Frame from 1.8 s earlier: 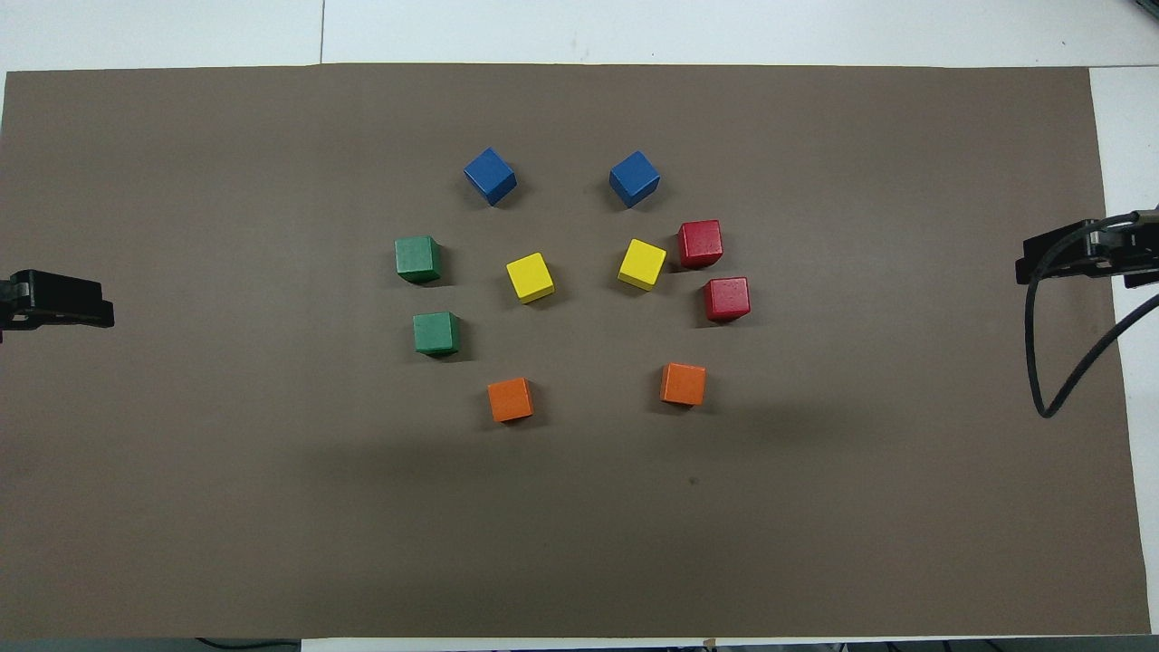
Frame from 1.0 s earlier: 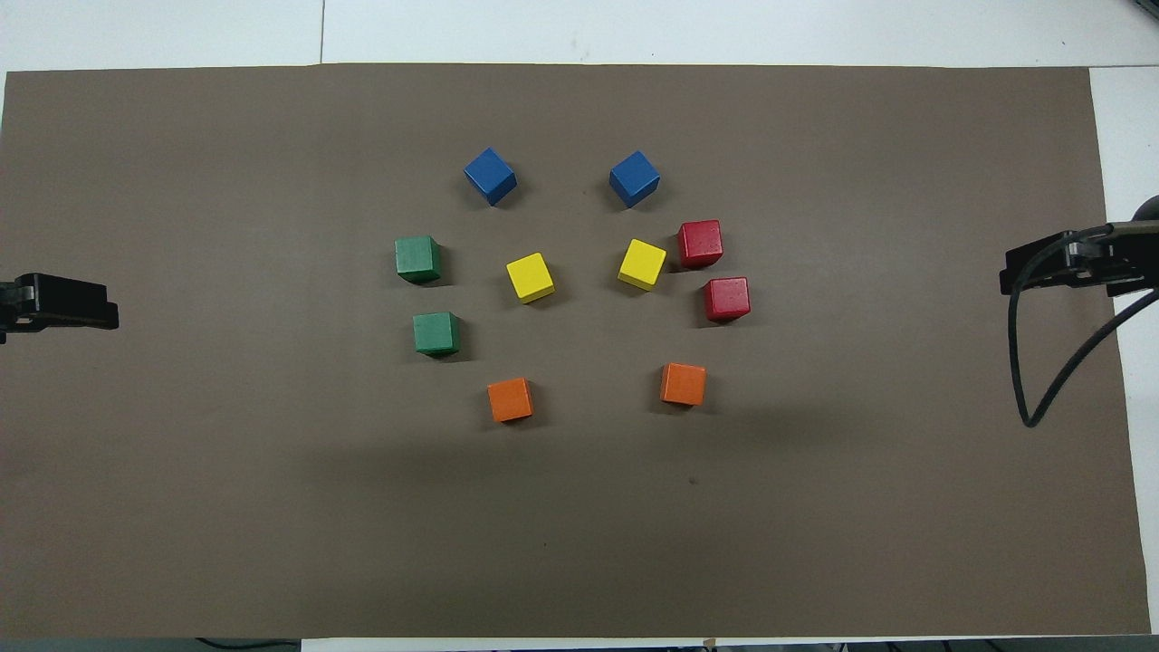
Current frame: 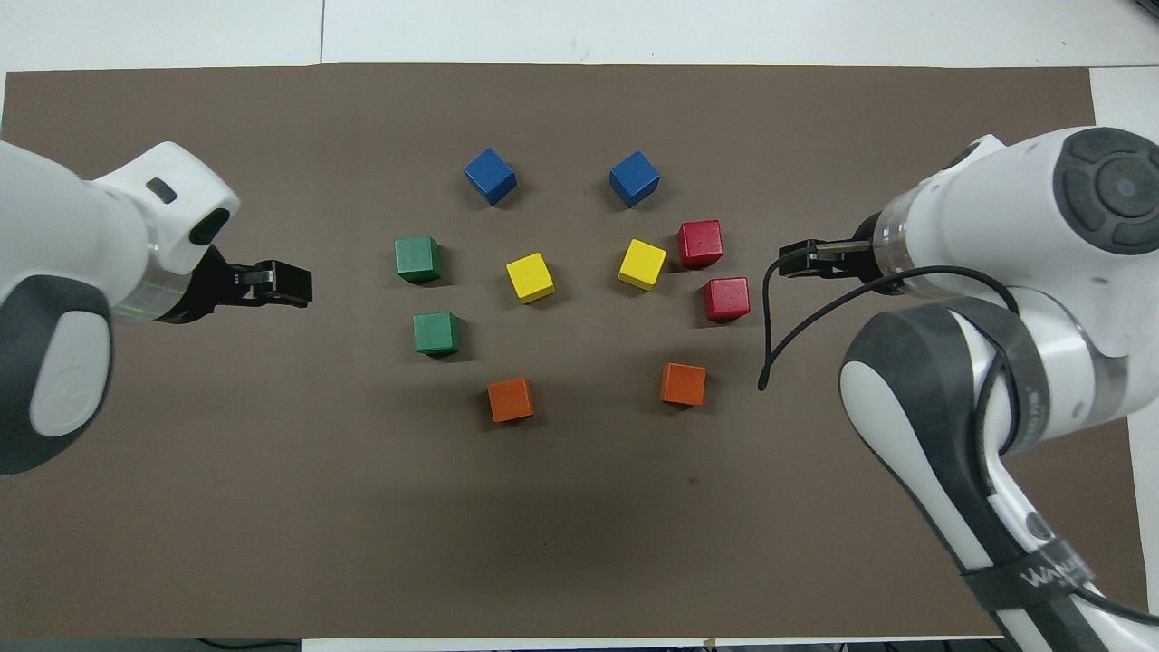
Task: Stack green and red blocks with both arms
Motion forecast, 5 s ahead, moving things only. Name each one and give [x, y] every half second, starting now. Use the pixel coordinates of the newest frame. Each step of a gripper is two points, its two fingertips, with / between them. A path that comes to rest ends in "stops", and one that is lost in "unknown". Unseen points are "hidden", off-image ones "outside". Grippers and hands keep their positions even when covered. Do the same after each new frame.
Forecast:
green block: [435, 333] [435, 333] [435, 333] [435, 333] [435, 333] [435, 333] [411, 320] [317, 312] [157, 322] [134, 363] [141, 364]
red block: [726, 299] [726, 299] [726, 299] [726, 299] [726, 299] [726, 299] [726, 299] [726, 299] [726, 299] [761, 284] [851, 271]
robot's left gripper: [296, 294]/[210, 301] [416, 298]/[344, 304] [445, 314]/[380, 319] [469, 327]/[406, 331] [473, 327]/[411, 330] [469, 330]/[416, 331] [455, 329]/[419, 329] [323, 297]/[282, 298] [145, 336]/[103, 335] [155, 366]/[116, 364] [154, 364]/[115, 364]
robot's right gripper: [878, 268]/[798, 267] [833, 285]/[759, 286] [813, 274]/[741, 277] [791, 261]/[721, 265] [779, 262]/[711, 266] [771, 269]/[706, 273] [762, 282]/[697, 284] [758, 289]/[695, 291] [751, 295]/[698, 296] [776, 284]/[738, 285] [958, 249]/[920, 250]

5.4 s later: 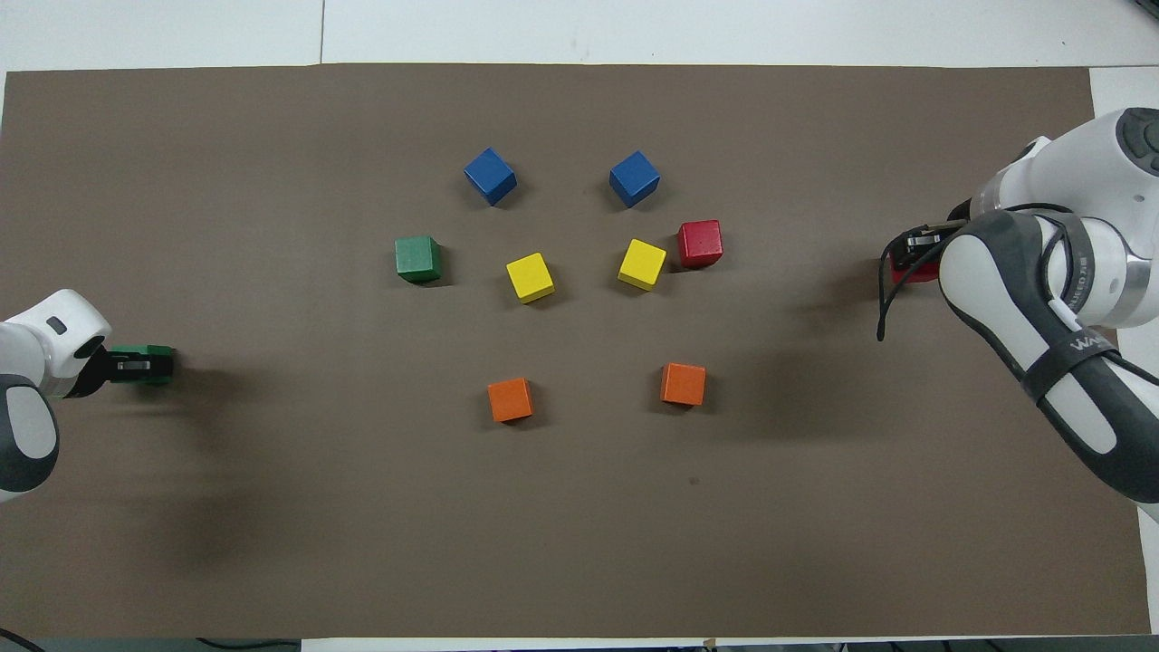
green block: [418, 259] [418, 259] [418, 259] [418, 259] [418, 259] [418, 259] [418, 259] [418, 259] [418, 259] [388, 251] [254, 258]
robot's left gripper: [161, 363]/[124, 364] [164, 364]/[127, 365] [163, 354]/[98, 354] [149, 275]/[74, 272] [325, 226]/[252, 229] [417, 234]/[352, 236] [428, 229]/[364, 229] [438, 242]/[376, 239] [445, 252]/[393, 247] [424, 247]/[388, 242] [287, 240]/[244, 239]
robot's right gripper: [936, 261]/[899, 262] [928, 263]/[893, 268] [923, 267]/[888, 271] [935, 264]/[883, 272] [958, 252]/[892, 265] [900, 214]/[824, 226] [782, 202]/[709, 209] [760, 194]/[690, 200] [744, 203]/[678, 208] [738, 218]/[674, 222] [734, 234]/[674, 238]

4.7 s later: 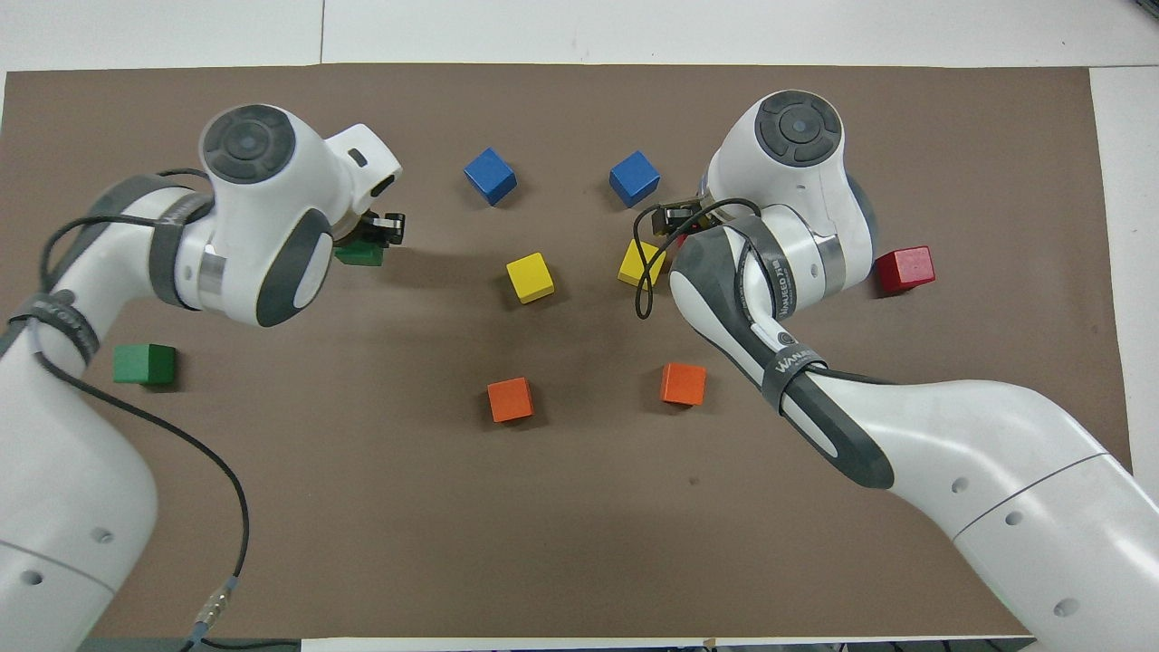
green block: [360, 244] [165, 271] [103, 323] [94, 353] [106, 361] [111, 364] stops
red block: [701, 243] [701, 243] hidden [971, 214] [983, 230] [984, 243] [974, 258] [956, 263] [937, 260] [931, 263] [928, 266]
robot's left gripper: [384, 237]/[345, 234] [195, 263]/[148, 260] [112, 322]/[70, 318] [126, 347]/[84, 344] [131, 352]/[90, 350] [142, 356]/[102, 354] [143, 356]/[104, 355] [141, 356]/[101, 355] [152, 356]/[84, 354] [105, 322]/[30, 319] [88, 276]/[3, 281]
robot's right gripper: [736, 226]/[674, 230] [731, 239]/[681, 242] [761, 231]/[722, 235] [954, 194]/[906, 204] [1021, 220]/[978, 230] [1003, 263]/[961, 271] [999, 270]/[958, 278] [975, 258]/[934, 266] [954, 260]/[915, 268] stops

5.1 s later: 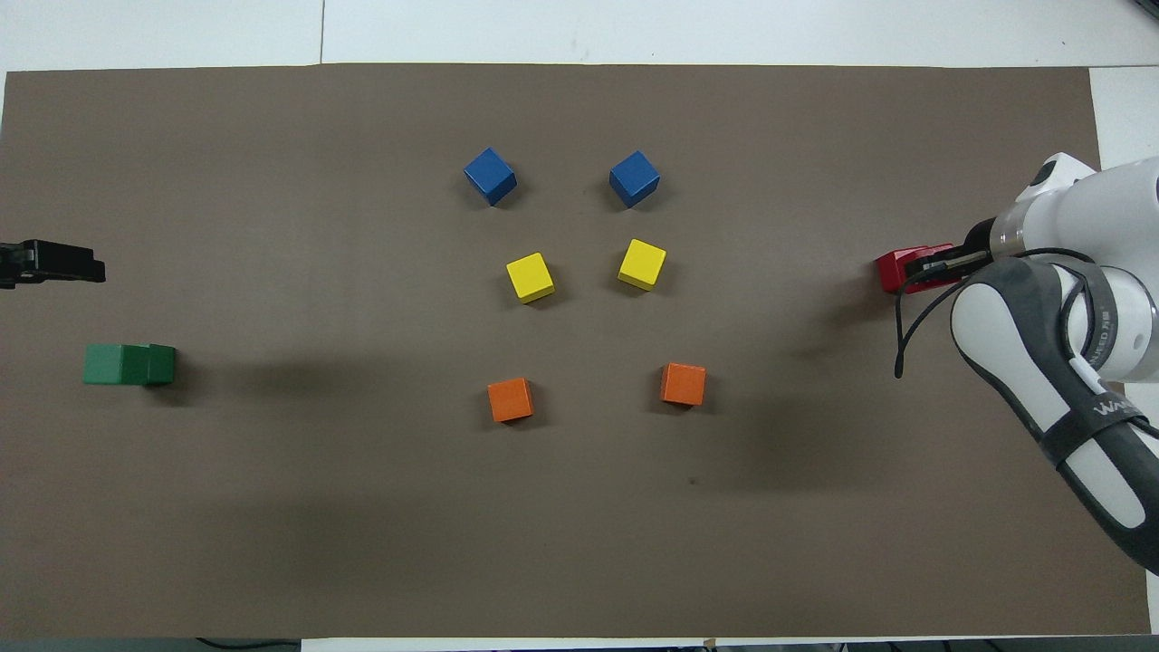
robot's left gripper: [93, 267]/[7, 276] [77, 261]/outside [68, 280]/outside [57, 295]/outside [72, 293]/outside stops
robot's right gripper: [950, 266]/[913, 273] [952, 265]/[914, 273] [950, 263]/[912, 270] [950, 261]/[912, 269] [949, 259]/[912, 268] [951, 258]/[909, 269] [966, 254]/[902, 270] [997, 250]/[926, 260] [1066, 288]/[975, 297] [1081, 285]/[988, 293] [1074, 294]/[982, 302]

